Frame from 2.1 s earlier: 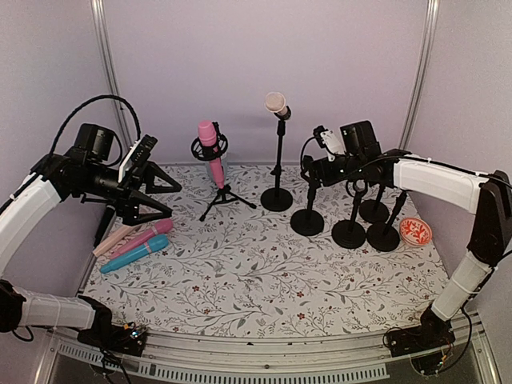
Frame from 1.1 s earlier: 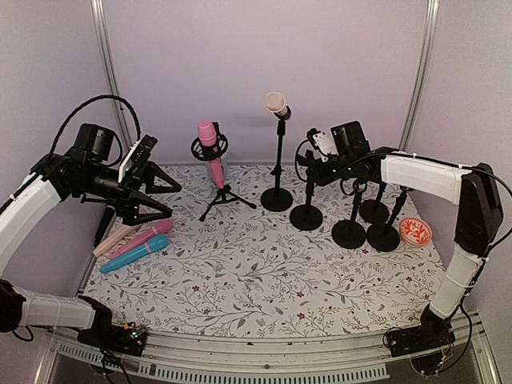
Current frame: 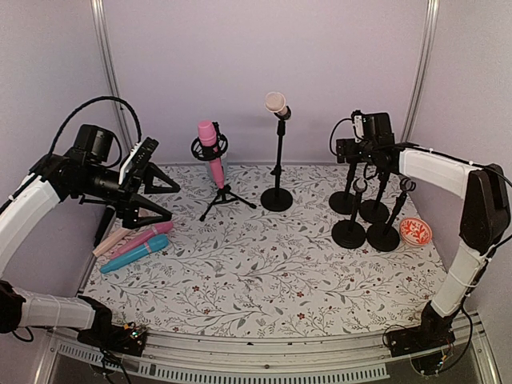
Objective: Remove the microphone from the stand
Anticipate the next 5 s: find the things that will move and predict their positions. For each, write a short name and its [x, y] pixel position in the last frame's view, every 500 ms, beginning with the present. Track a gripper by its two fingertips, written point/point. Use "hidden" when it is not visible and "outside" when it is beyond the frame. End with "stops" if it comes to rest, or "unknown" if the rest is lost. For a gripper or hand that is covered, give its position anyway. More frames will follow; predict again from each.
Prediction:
black telescopic mic stand with U-clip: [278, 164] [278, 164] [278, 164] [278, 164] [283, 173] [281, 197] [239, 218] [220, 223] [226, 224] [227, 225] [228, 229]
beige microphone: [278, 105] [278, 105] [278, 105] [278, 105] [285, 103] [281, 104] [230, 130] [205, 140] [209, 143] [211, 146] [218, 148]
robot's left gripper: [178, 189]/[170, 216] [180, 186]/[174, 211] [178, 184]/[172, 208] [177, 182]/[171, 206] [177, 182]/[171, 206] [178, 187]/[173, 209] [199, 185]/[193, 199] [211, 183]/[206, 194] [211, 183]/[208, 196] [222, 187]/[219, 195] [224, 185]/[224, 187]
robot's right gripper: [336, 148]/[364, 147] [307, 120]/[337, 111] [276, 130]/[303, 108] [265, 109]/[284, 93] [276, 110]/[291, 98] [270, 106]/[286, 91] [215, 136]/[231, 116] [190, 145]/[206, 124] [195, 150]/[212, 129] [194, 152]/[211, 130] [202, 153]/[220, 132]

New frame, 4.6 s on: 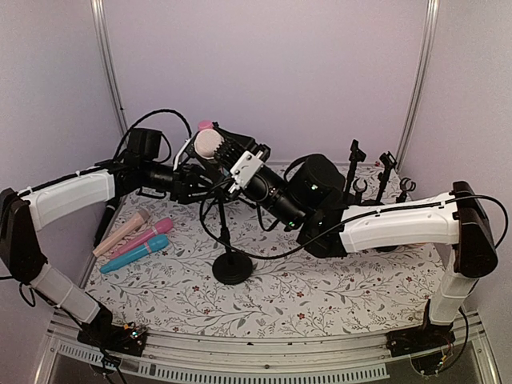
black telescopic mic stand with U-clip: [226, 226] [228, 230] [225, 231] [222, 234] [223, 234] [228, 229] [239, 228] [244, 227] [248, 228] stops
beige microphone: [211, 146] [221, 149] [215, 153] [207, 159] [207, 160] [211, 163] [222, 162] [230, 162] [247, 148] [267, 128] [251, 118]
robot's left gripper: [222, 186]/[220, 193] [225, 184]/[224, 187] [222, 187]/[221, 190] [220, 191]/[218, 195] [220, 191]/[218, 195] [225, 186]/[223, 191] [239, 182]/[237, 187] [247, 183]/[245, 188] [252, 184]/[251, 189] [250, 179]/[250, 184] [236, 169]/[230, 195]
robot's right gripper: [195, 153]/[212, 132] [203, 156]/[221, 135] [199, 171]/[224, 135] [198, 167]/[212, 144] [195, 168]/[203, 152] [197, 168]/[206, 152] [211, 165]/[220, 149] [218, 167]/[227, 150] [218, 171]/[229, 152] [233, 126]/[254, 102] [225, 128]/[243, 109]

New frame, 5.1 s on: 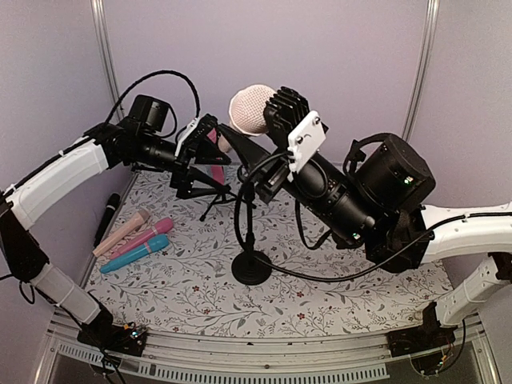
black telescopic mic stand with U-clip: [251, 228] [251, 228] [251, 228] [251, 228] [251, 228] [251, 228] [251, 228] [251, 228] [252, 217] [252, 211] [251, 209]
beige microphone: [248, 117] [191, 124] [183, 140] [178, 175] [172, 212] [167, 250] stops
robot's left gripper: [228, 161]/[222, 189] [193, 151]/[188, 178] [185, 161]/[180, 174] [181, 177]/[178, 189] [155, 247]/[156, 255] [150, 255]/[153, 266] [151, 247]/[156, 264] [153, 233]/[159, 251] [151, 224]/[157, 244] [150, 223]/[156, 243] [148, 219]/[157, 242]
robot's right gripper: [222, 124]/[239, 107] [174, 128]/[189, 116] [166, 144]/[179, 135] [154, 155]/[190, 129] [251, 102]/[291, 94] [281, 215]/[301, 214] [266, 275]/[287, 268] [248, 297]/[274, 277] [256, 273]/[281, 260] [271, 253]/[295, 244] [261, 240]/[282, 235]

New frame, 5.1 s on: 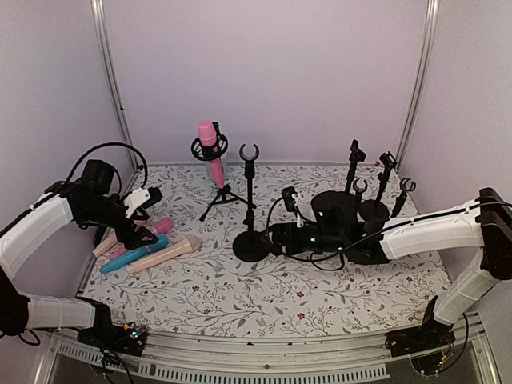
black telescopic mic stand with U-clip: [251, 208] [251, 208] [251, 208] [251, 208] [250, 205] [257, 204] [264, 200] [271, 197] stops
robot's right gripper: [257, 237]/[276, 235] [241, 220]/[251, 225] [244, 220]/[254, 225] [243, 220]/[251, 225] [247, 219]/[249, 221] [255, 218]/[258, 219] [265, 213]/[268, 214] [272, 212]/[275, 211] [277, 210]/[280, 208] [277, 210]/[279, 208] [270, 219]/[282, 202]

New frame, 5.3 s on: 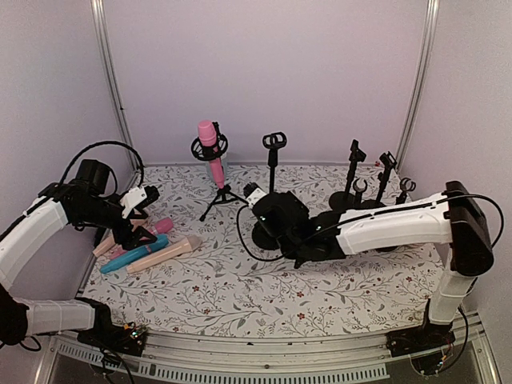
black telescopic mic stand with U-clip: [270, 197] [270, 197] [270, 197] [270, 197] [270, 196] [271, 195] [272, 195] [272, 197] [273, 208] [273, 213] [273, 213]
robot's right gripper: [266, 216]/[285, 198] [278, 212]/[290, 213] [275, 212]/[281, 224] [271, 208]/[275, 218] [270, 207]/[272, 213] [272, 209]/[272, 211] [272, 209]/[274, 210] [273, 208]/[280, 208] [278, 199]/[297, 197] [282, 187]/[307, 183] [262, 184]/[286, 176]

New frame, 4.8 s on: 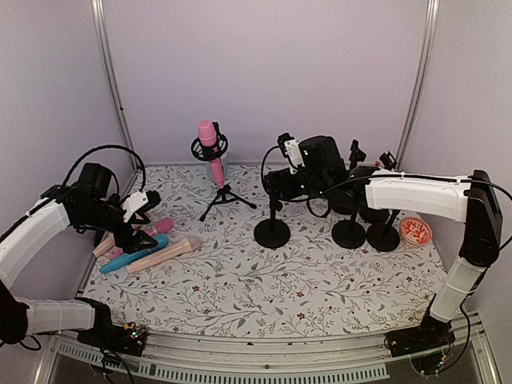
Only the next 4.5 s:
black telescopic mic stand with U-clip: [273, 213] [273, 213] [302, 205] [323, 205] [331, 201] [320, 189] stops
robot's left gripper: [149, 222]/[157, 245] [149, 223]/[156, 245] [148, 223]/[156, 245] [148, 223]/[156, 246] [148, 223]/[155, 246] [147, 223]/[155, 246] [146, 223]/[154, 247] [137, 210]/[150, 233] stops
robot's right gripper: [264, 182]/[289, 174] [267, 193]/[283, 186] [297, 175]/[309, 170] [314, 174]/[331, 169] [320, 173]/[327, 172] [312, 153]/[319, 152] [305, 164]/[331, 162] [293, 146]/[326, 145] [214, 124]/[242, 122] [217, 147]/[236, 152]

